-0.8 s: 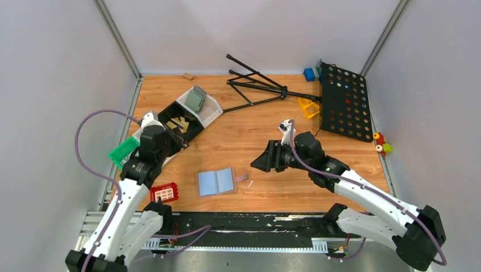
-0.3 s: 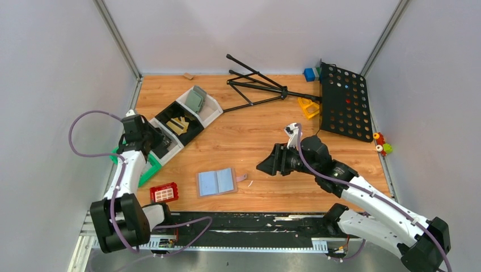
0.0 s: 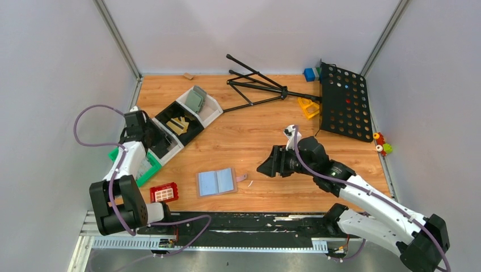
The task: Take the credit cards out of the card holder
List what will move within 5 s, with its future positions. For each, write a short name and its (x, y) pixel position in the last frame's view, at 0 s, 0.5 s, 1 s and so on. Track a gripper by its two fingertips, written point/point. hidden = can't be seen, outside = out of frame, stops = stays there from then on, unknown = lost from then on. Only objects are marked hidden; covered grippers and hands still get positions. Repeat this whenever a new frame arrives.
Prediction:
pink card holder with blue sleeves: (216, 182) (216, 182) (217, 182) (223, 181) (225, 181) (225, 181) (225, 182) (225, 181) (225, 181) (225, 181) (228, 184)
robot's left gripper: (163, 137)/(166, 134) (159, 135)/(170, 127) (192, 165)/(202, 160) (205, 182)/(216, 178) (212, 186)/(223, 183) (214, 186)/(221, 185) (211, 187)/(217, 186) (209, 185)/(216, 184) (214, 187)/(219, 186) stops
robot's right gripper: (258, 170)/(267, 168) (247, 182)/(259, 182) (236, 176)/(240, 175) (245, 173)/(245, 173) (247, 174)/(247, 174) (233, 175)/(233, 175) (225, 175)/(232, 173) (235, 179)/(243, 178) (223, 181)/(232, 179) (230, 180)/(234, 179) (231, 183)/(237, 181)

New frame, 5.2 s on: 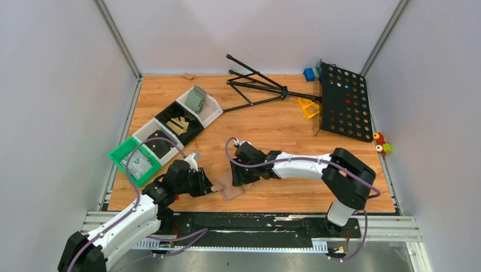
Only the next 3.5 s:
robot's left gripper: (214, 190)/(218, 189) (203, 181)/(214, 178) (192, 173)/(208, 168) (190, 145)/(210, 148) (159, 139)/(181, 137) (158, 137)/(177, 134) (163, 133)/(184, 133) (166, 132)/(186, 133)
robot's right gripper: (234, 184)/(242, 182) (238, 185)/(244, 183) (257, 166)/(262, 165) (285, 145)/(308, 142) (312, 132)/(333, 134) (326, 131)/(347, 135) (313, 135)/(333, 135) (312, 134)/(332, 133)

